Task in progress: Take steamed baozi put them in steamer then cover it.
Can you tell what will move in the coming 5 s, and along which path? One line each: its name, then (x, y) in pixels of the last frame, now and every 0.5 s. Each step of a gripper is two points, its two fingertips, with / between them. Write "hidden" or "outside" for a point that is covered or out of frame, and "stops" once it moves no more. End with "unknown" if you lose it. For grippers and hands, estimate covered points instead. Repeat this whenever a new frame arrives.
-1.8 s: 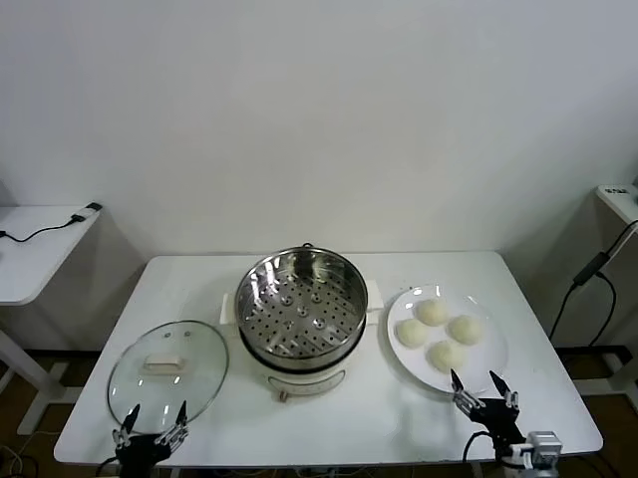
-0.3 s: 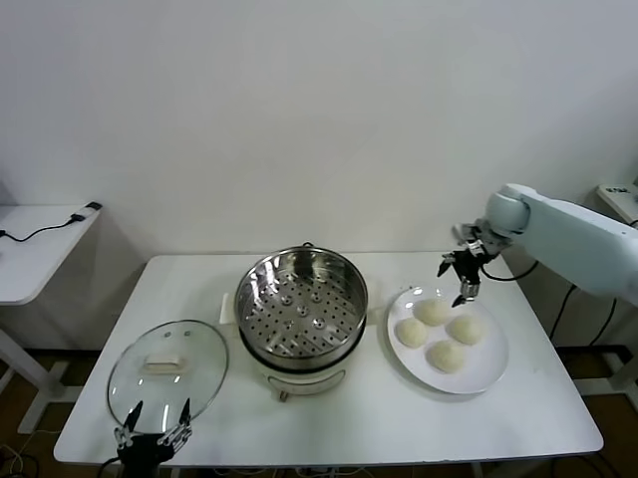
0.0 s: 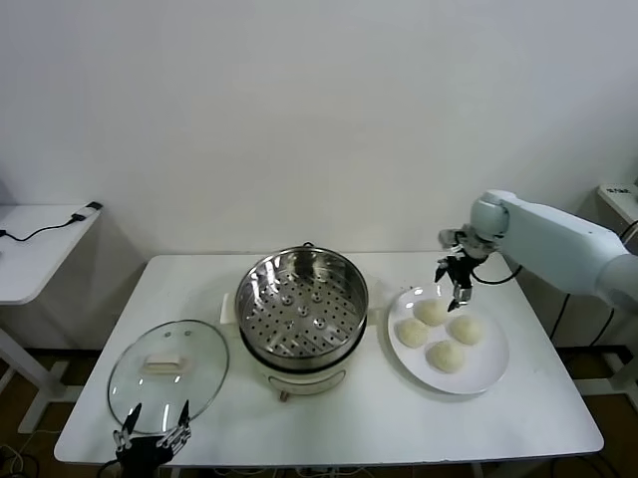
white baozi: (433, 312) (431, 312) (429, 311) (427, 288) (394, 274) (339, 276) (305, 280) stops
robot's right gripper: (438, 287)/(448, 316) (435, 295)/(442, 323) (432, 299)/(437, 324) (429, 275)/(436, 298) (338, 229)/(362, 250) (295, 267)/(326, 274) (289, 281)/(319, 285) (288, 271)/(325, 280) (406, 259)/(435, 287) (436, 308)/(447, 342) (423, 317)/(427, 350)

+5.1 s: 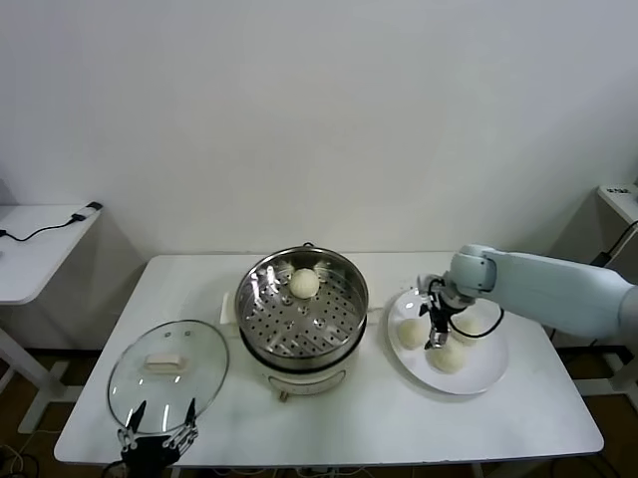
white baozi: (412, 333) (410, 332) (411, 301) (342, 261) (282, 290) (268, 309) stops
robot's right gripper: (421, 318)/(424, 350) (415, 321)/(417, 346) (411, 277)/(412, 302) (324, 251)/(326, 279) (283, 286)/(286, 314) (273, 292)/(275, 327) (324, 266)/(331, 302) (443, 294)/(454, 329) (457, 331)/(466, 367) (450, 340)/(456, 375) (447, 338)/(451, 366)

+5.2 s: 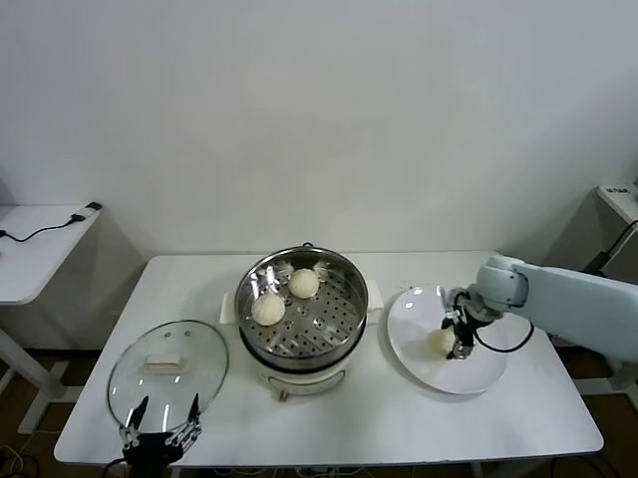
white baozi: (444, 343) (380, 255) (310, 305) (306, 316) (303, 327) (299, 338) stops
white baozi: hidden (466, 330) (466, 330) (466, 330) (466, 330) (466, 330) (466, 330) (466, 330) (465, 330) (462, 318) (399, 263)
robot's left gripper: (149, 391)/(196, 389) (147, 388)/(195, 387) (143, 390)/(192, 388) (143, 392)/(191, 389) (142, 392)/(190, 389) (140, 388)/(188, 385) (138, 391)/(186, 388) (136, 395)/(185, 392) (137, 395)/(185, 392) (138, 391)/(187, 389) (142, 385)/(191, 382)
robot's right gripper: (442, 324)/(447, 352) (360, 244)/(381, 272) (293, 303)/(329, 312) (287, 333)/(321, 336) (288, 316)/(329, 321) (400, 256)/(431, 281) (468, 291)/(484, 323) (470, 309)/(480, 341) (468, 316)/(476, 344) (462, 304)/(469, 331) (396, 250)/(403, 281)

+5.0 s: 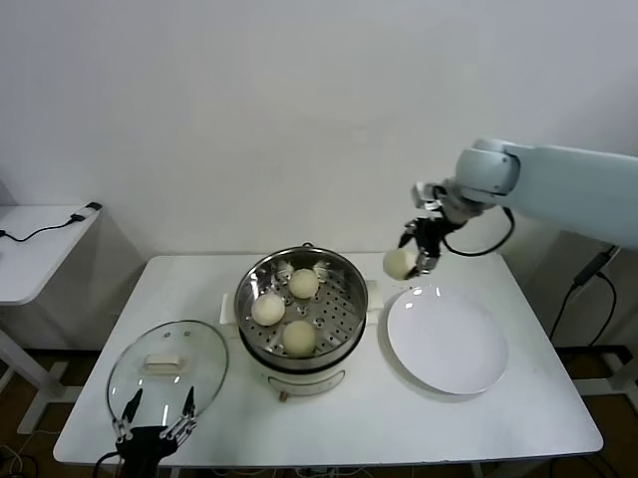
white baozi: (399, 263) (362, 286) (333, 304) stops
robot's left gripper: (142, 385)/(191, 382) (137, 383)/(186, 381) (137, 382)/(186, 380) (135, 381)/(184, 378) (134, 374)/(183, 371) (131, 356)/(179, 353) (128, 349)/(177, 348) (93, 344)/(141, 352) (138, 355)/(159, 372) (152, 352)/(166, 370) (153, 336)/(164, 354)
robot's right gripper: (396, 250)/(403, 281) (338, 272)/(345, 304) (337, 290)/(344, 321) (328, 276)/(334, 312) (331, 191)/(318, 226) (414, 182)/(384, 202) (469, 272)/(436, 282) (483, 343)/(448, 349) (492, 356)/(456, 359) (497, 361)/(461, 364) (501, 364)/(464, 366)

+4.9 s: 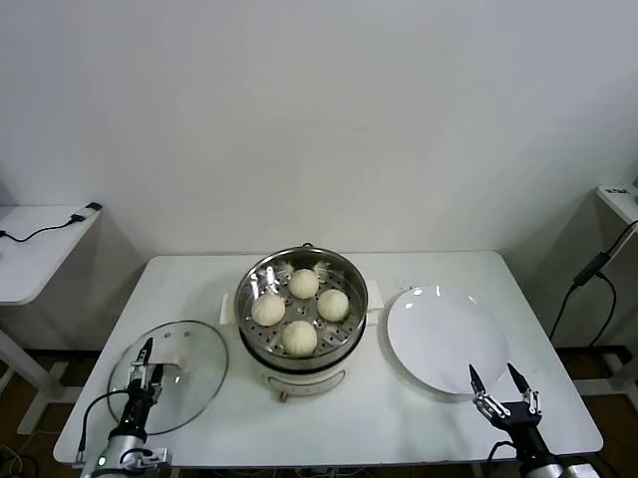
glass lid with white handle: (167, 376) (163, 377) (144, 362) (165, 340) (218, 320) (271, 300) (296, 294) (302, 299) stops
robot's left gripper: (152, 337)/(164, 357) (157, 341)/(162, 351) (145, 338)/(146, 339) (113, 278)/(115, 280) (181, 246)/(183, 249) (257, 253)/(259, 255) (287, 258)/(288, 261) (294, 260)/(294, 263) (293, 264)/(293, 267) (292, 268)/(292, 271) (293, 267)/(295, 275)

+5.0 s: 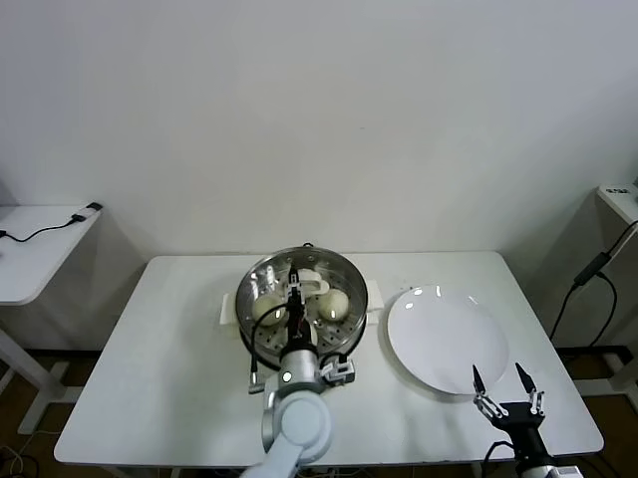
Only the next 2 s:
robot's left gripper: (293, 267)/(295, 275) (286, 257)/(296, 283) (239, 257)/(268, 283) (146, 297)/(193, 308) (136, 336)/(180, 337)
robot's right gripper: (509, 364)/(468, 367) (503, 365)/(462, 368) (499, 356)/(458, 359) (502, 360)/(461, 361) (503, 366)/(463, 366)

